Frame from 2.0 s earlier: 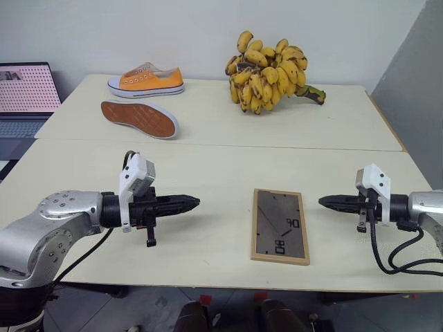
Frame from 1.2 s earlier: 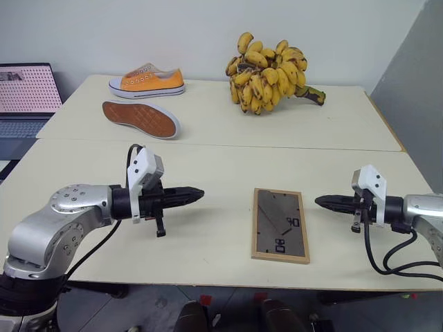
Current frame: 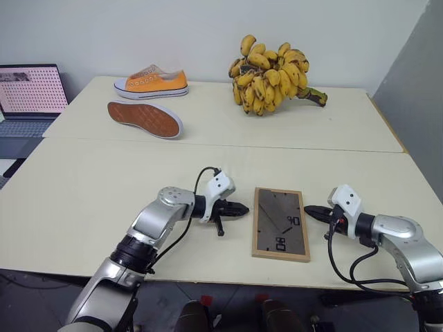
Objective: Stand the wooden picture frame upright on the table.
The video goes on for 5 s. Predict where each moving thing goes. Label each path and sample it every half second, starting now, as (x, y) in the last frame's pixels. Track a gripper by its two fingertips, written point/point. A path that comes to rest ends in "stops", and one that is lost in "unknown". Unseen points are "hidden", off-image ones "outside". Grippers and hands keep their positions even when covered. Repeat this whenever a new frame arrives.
wooden picture frame: (280, 225) (273, 219) (260, 224) (254, 229) (252, 230) (246, 225) (244, 218) (246, 212) (251, 207) stops
left gripper: (249, 210)/(248, 209) (248, 204)/(247, 203) (233, 209)/(232, 207) (220, 218)/(219, 217) (212, 224)/(211, 223) (205, 217)/(205, 215) (208, 209)/(207, 207) (210, 195)/(210, 193) (215, 182)/(214, 181) (215, 203)/(214, 202) (216, 212)/(215, 213)
right gripper: (304, 209)/(305, 207) (295, 203)/(296, 202) (290, 220)/(291, 219) (301, 244)/(302, 243) (302, 257)/(303, 255) (280, 244)/(281, 243) (276, 238)/(277, 236) (274, 237)/(274, 235) (279, 231)/(279, 230) (294, 210)/(295, 209) (279, 216)/(280, 214)

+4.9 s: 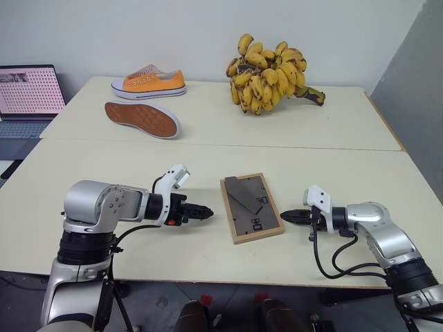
wooden picture frame: (251, 207) (251, 207) (243, 206) (240, 203) (242, 202) (240, 203) (238, 203) (236, 201) (237, 201) (233, 200) (231, 198)
left gripper: (214, 213)/(213, 214) (226, 207)/(224, 209) (226, 213)/(223, 215) (227, 213)/(224, 215) (229, 210)/(226, 213) (227, 209)/(224, 212) (225, 208)/(222, 211) (221, 207)/(219, 210) (219, 209)/(216, 211) (222, 205)/(219, 208) (223, 203)/(221, 206)
right gripper: (280, 216)/(280, 214) (278, 214)/(279, 213) (268, 213)/(268, 212) (260, 213)/(260, 212) (262, 213)/(262, 211) (262, 213)/(263, 212) (263, 214)/(264, 213) (263, 211)/(264, 210) (266, 211)/(267, 210) (258, 207)/(259, 206) (255, 204)/(256, 203)

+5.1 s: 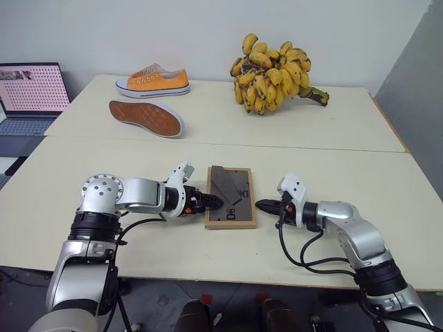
wooden picture frame: (230, 197) (235, 192) (238, 175) (237, 136) (248, 131) (251, 131) (247, 138) (244, 144) (247, 162) stops
left gripper: (224, 203)/(221, 205) (228, 194)/(225, 197) (229, 178)/(226, 181) (226, 147)/(223, 150) (235, 143)/(231, 147) (237, 143)/(234, 147) (234, 147)/(231, 150) (231, 151)/(228, 154) (234, 166)/(231, 169) stops
right gripper: (255, 204)/(255, 203) (250, 202)/(251, 201) (260, 182)/(262, 179) (284, 136)/(288, 129) (263, 128)/(272, 117) (262, 126)/(271, 120) (284, 131)/(286, 138) (306, 136)/(300, 156) (296, 139)/(290, 158) (291, 133)/(284, 151) (286, 130)/(280, 148)

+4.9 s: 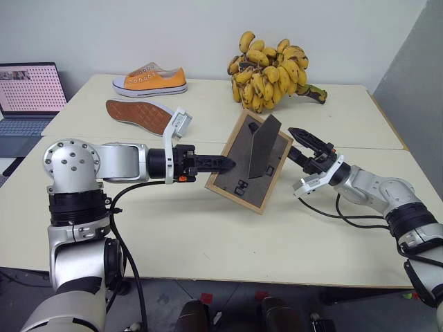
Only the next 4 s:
wooden picture frame: (250, 161) (250, 160) (251, 158) (250, 158) (249, 158) (229, 148) (220, 168) stops
left gripper: (236, 164)/(233, 167) (236, 163)/(234, 165) (234, 161)/(230, 162) (220, 154)/(210, 150) (207, 147)/(190, 137) (193, 186)/(173, 170) (174, 205)/(154, 189) (179, 192)/(157, 176) (193, 183)/(175, 167)
right gripper: (288, 129)/(280, 147) (280, 136)/(276, 153) (274, 140)/(274, 156) (273, 140)/(273, 155) (271, 140)/(272, 155) (235, 170)/(241, 167) (222, 196)/(230, 189) (226, 203)/(236, 191) (265, 206)/(272, 188)

